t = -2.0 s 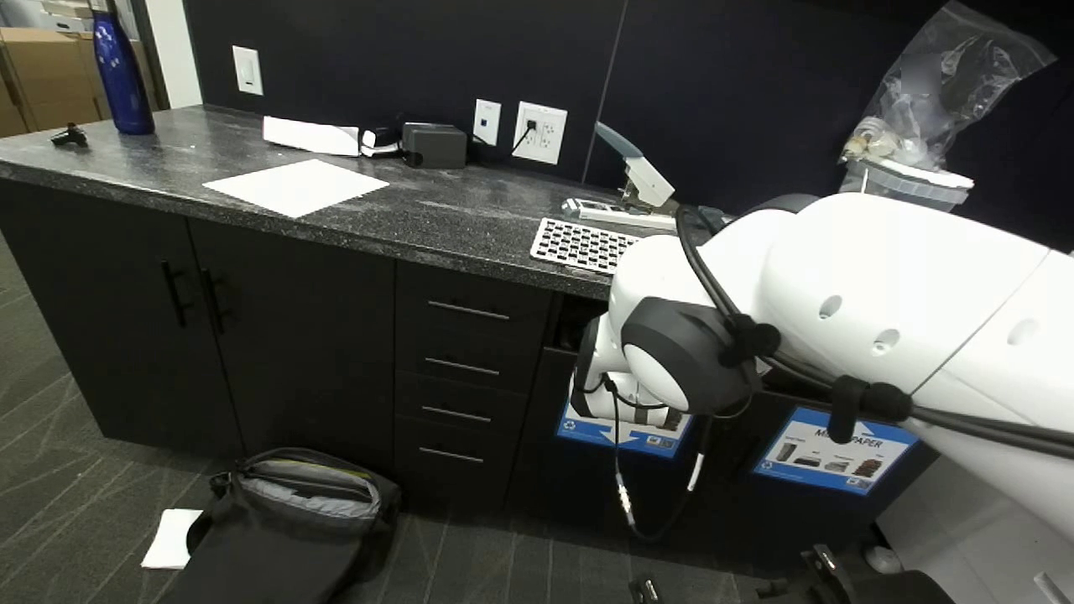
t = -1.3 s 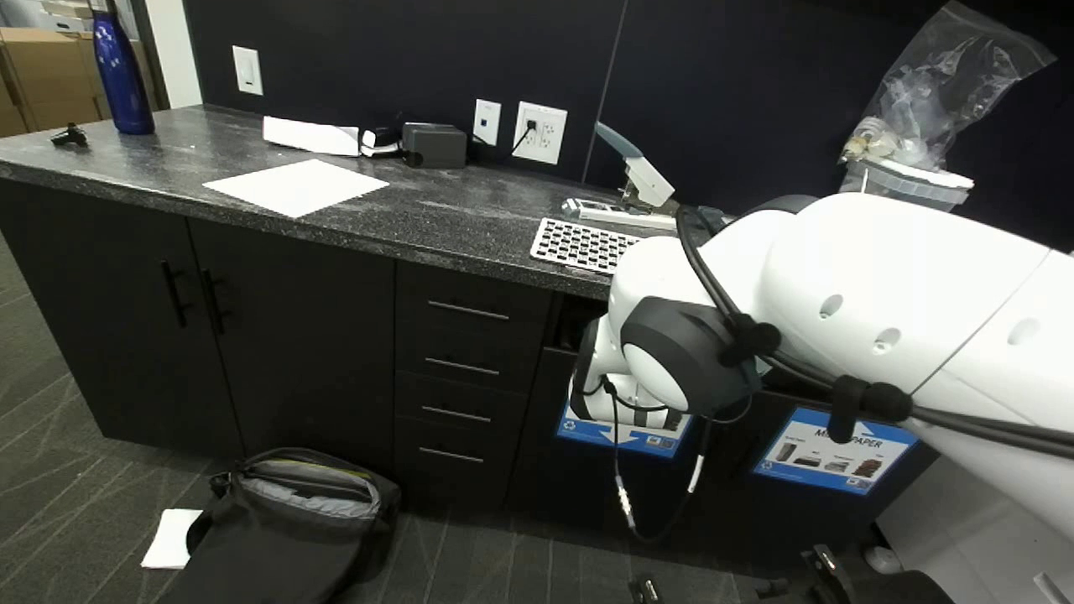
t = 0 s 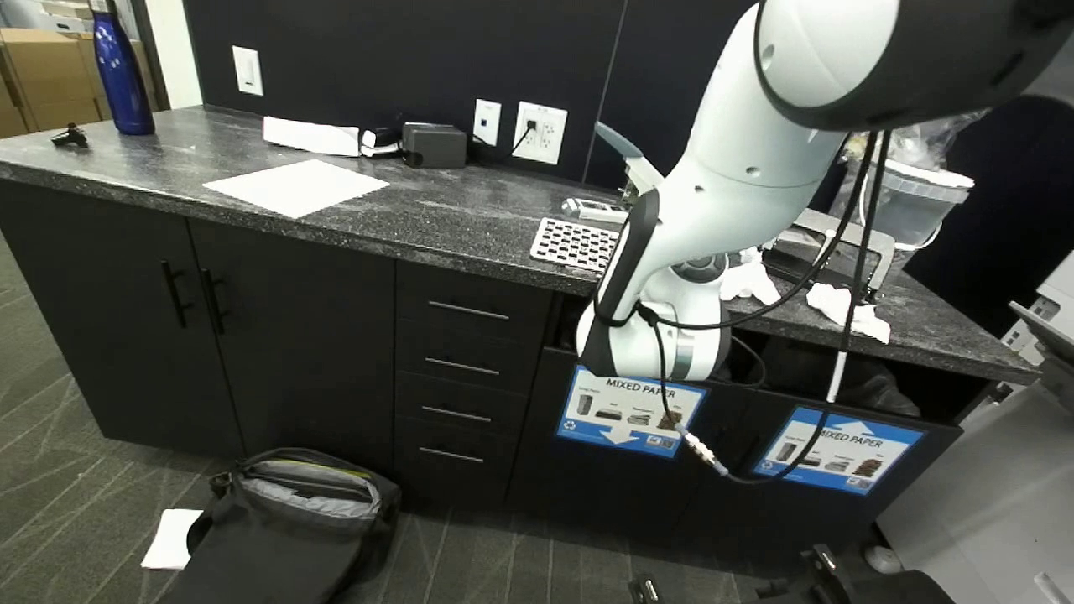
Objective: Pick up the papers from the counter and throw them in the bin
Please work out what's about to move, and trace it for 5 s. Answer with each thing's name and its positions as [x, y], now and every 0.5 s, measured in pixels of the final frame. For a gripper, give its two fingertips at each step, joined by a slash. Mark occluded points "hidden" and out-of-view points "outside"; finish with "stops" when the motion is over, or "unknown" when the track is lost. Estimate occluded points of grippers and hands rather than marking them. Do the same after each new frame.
crumpled white paper: [747, 279] hidden [747, 279] [747, 279] [747, 279] [747, 279] [747, 277] [752, 275] [738, 279] [720, 298] [703, 329]
gripper: [633, 321]/[629, 320] [737, 322]/[733, 321] [764, 304]/[758, 304] [801, 186]/[767, 187] [813, 209]/[754, 200] [780, 270]/[734, 250] [763, 276]/[721, 265] [752, 284]/[733, 281] [732, 289]/[727, 288] [718, 295]/[713, 295] [692, 338]/[687, 338]

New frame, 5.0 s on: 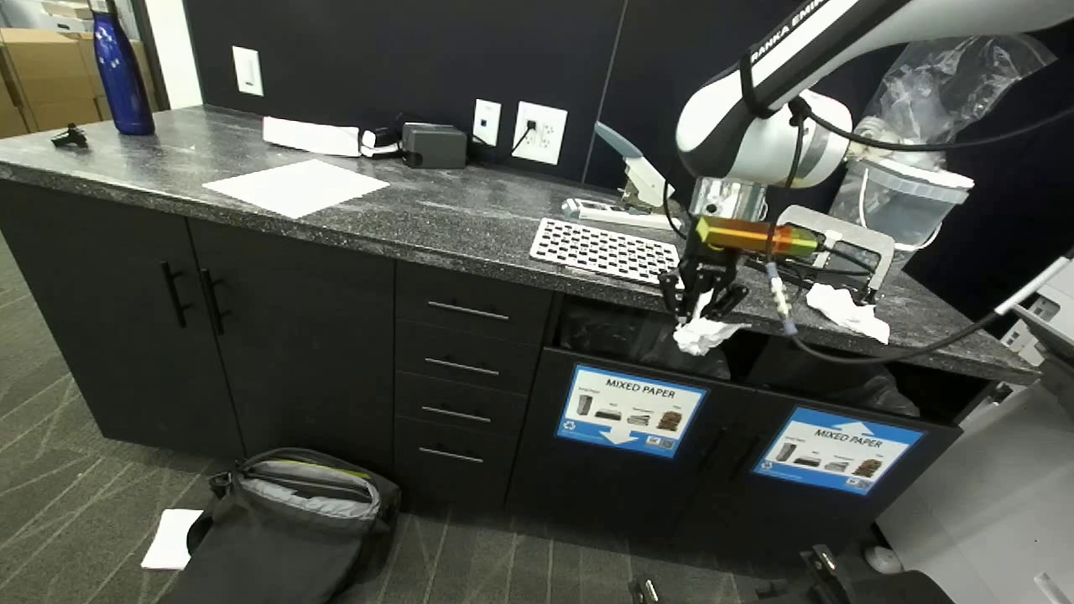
crumpled white paper: [703, 329] [671, 372] [643, 393] [629, 384] hidden hidden hidden hidden hidden hidden hidden
gripper: [692, 338]/[687, 338] [655, 376]/[650, 376] [640, 378]/[636, 377] [632, 364]/[628, 363] [627, 351]/[623, 349] [632, 312]/[629, 311] [634, 308]/[620, 302] [643, 321]/[609, 307] [639, 324]/[601, 313] [629, 350]/[588, 339] [683, 372]/[636, 360]

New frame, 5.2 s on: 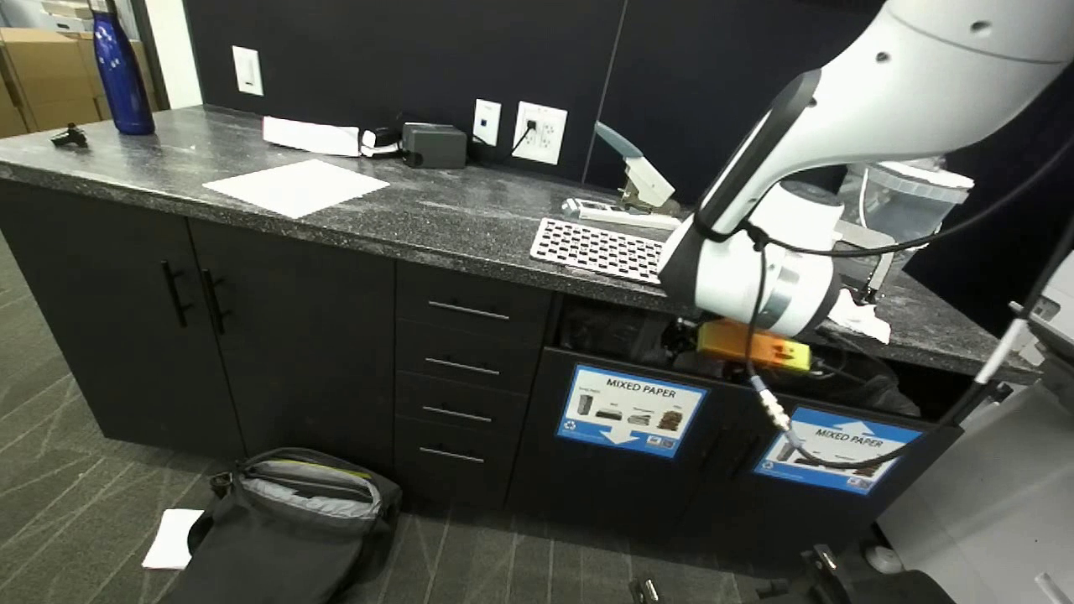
crumpled white paper: [847, 312] [847, 312] [847, 312] [847, 312] [847, 312] [847, 312] [847, 312] [847, 312] [838, 310] [815, 308] [746, 311]
gripper: [719, 374]/[669, 363] [828, 337]/[773, 337] [890, 233]/[832, 236] [875, 263]/[823, 258] [862, 285]/[817, 282] [864, 291]/[822, 291] [868, 300]/[828, 301] [859, 306]/[822, 306] [839, 315]/[819, 314] [808, 314]/[801, 313] [736, 305]/[731, 304]

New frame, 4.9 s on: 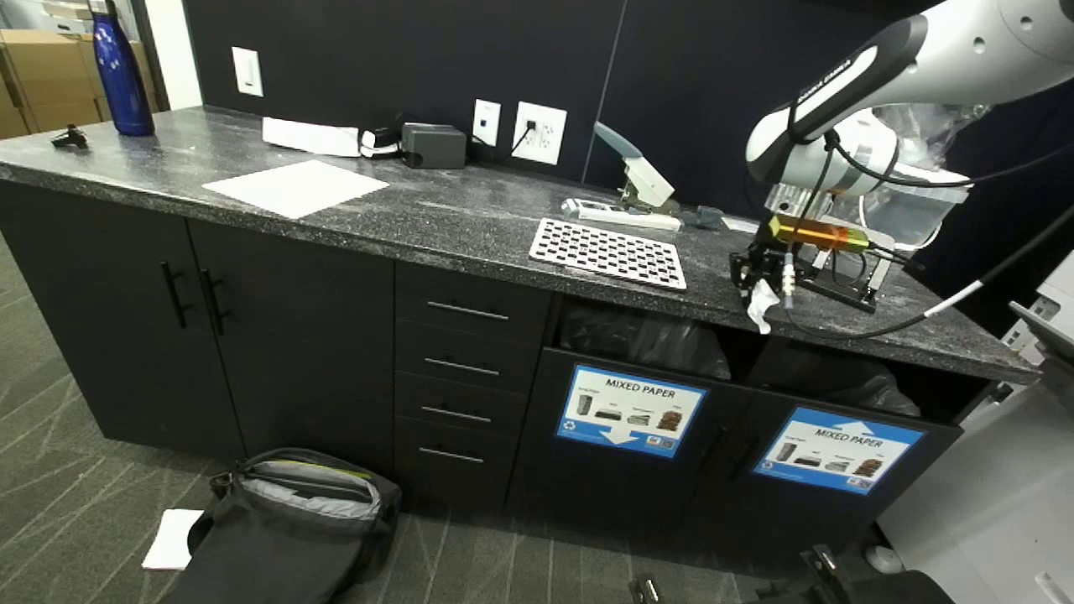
crumpled white paper: [762, 304] [700, 332] [619, 401] [611, 391] hidden hidden hidden hidden hidden hidden hidden
gripper: [754, 309]/[748, 308] [690, 331]/[684, 331] [612, 391]/[606, 390] [610, 380]/[604, 379] [627, 377]/[622, 376] [635, 338]/[631, 336] [640, 323]/[636, 321] [643, 326]/[626, 320] [652, 337]/[616, 324] [646, 349]/[607, 339] [630, 351]/[588, 342]

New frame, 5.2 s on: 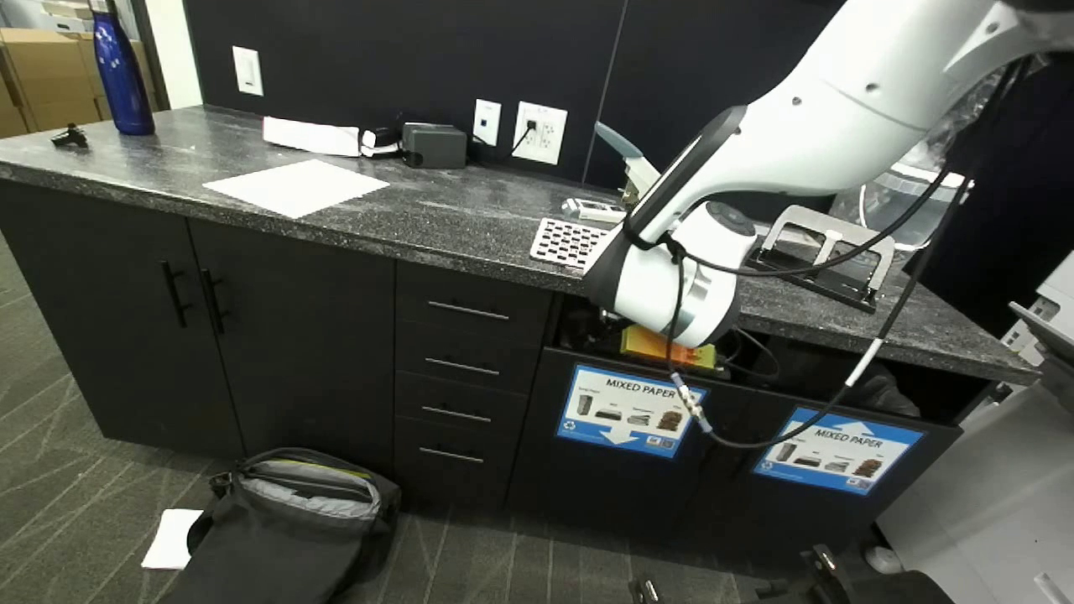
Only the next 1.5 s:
gripper: [637, 356]/[593, 347] [707, 346]/[659, 346] [753, 252]/[699, 255] [825, 168]/[757, 164]

